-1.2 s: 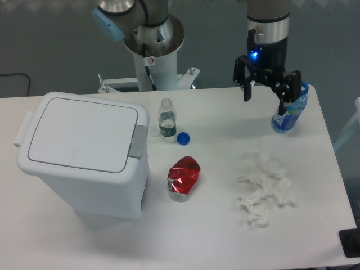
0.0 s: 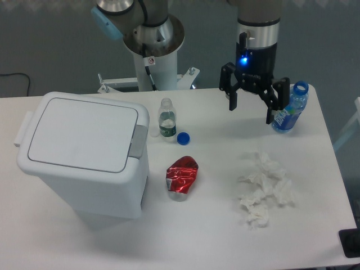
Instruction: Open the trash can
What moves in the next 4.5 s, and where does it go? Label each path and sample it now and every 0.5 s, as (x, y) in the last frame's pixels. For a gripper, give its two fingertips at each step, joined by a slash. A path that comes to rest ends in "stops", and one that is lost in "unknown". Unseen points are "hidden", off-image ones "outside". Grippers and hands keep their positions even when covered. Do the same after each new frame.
white trash can: (84, 153) (84, 153) (84, 153) (84, 153) (84, 153) (84, 153) (84, 153) (84, 149) (82, 145) (78, 141)
gripper: (267, 122)/(233, 109) (269, 123)/(227, 116) (245, 131)/(201, 125) (214, 142)/(170, 134) (197, 152)/(154, 142) (189, 157)/(148, 146) (183, 158)/(143, 147) (182, 159)/(142, 147) (182, 159)/(142, 147) (190, 157)/(149, 146)

